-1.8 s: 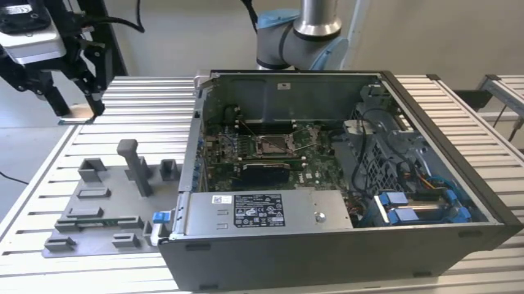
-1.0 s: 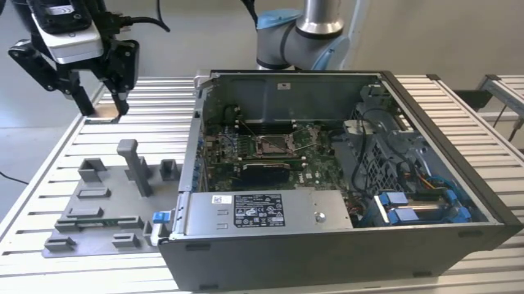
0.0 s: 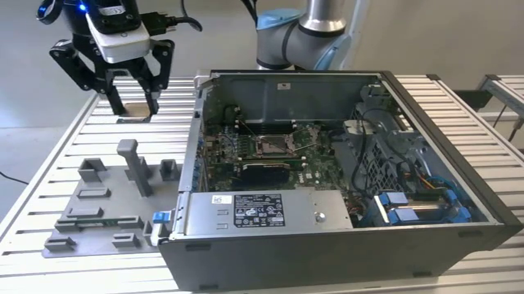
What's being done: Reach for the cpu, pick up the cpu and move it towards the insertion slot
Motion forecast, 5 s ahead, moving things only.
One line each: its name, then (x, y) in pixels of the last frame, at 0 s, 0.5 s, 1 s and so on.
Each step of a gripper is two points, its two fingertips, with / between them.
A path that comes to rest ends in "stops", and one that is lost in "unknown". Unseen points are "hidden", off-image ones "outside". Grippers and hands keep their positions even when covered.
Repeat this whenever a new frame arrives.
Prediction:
square metal CPU: (135, 113) (147, 112) (159, 112) (171, 112) (182, 111) (194, 111) (209, 111) (225, 110) (240, 110) (255, 109) (271, 108)
gripper: (142, 113)/(142, 113) (156, 113)/(156, 113) (170, 113)/(170, 113) (179, 113)/(179, 113) (186, 114)/(186, 114) (200, 114)/(200, 114) (215, 114)/(215, 114) (230, 114)/(230, 114) (244, 114)/(244, 114) (259, 114)/(259, 114) (274, 114)/(274, 114)

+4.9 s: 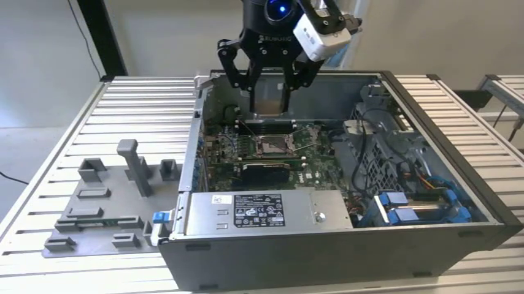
square metal CPU: (269, 109) (283, 108) (289, 108) (290, 107) (287, 102) (285, 97) (283, 92) (282, 88) (280, 85) (279, 82) (278, 80)
gripper: (271, 114)/(271, 114) (285, 114)/(285, 114) (291, 114)/(291, 114) (291, 113)/(291, 113) (290, 108)/(290, 108) (287, 102)/(287, 102) (284, 96)/(284, 96) (283, 93)/(283, 93) (281, 91)/(281, 91) (280, 87)/(280, 87) (279, 82)/(279, 82)

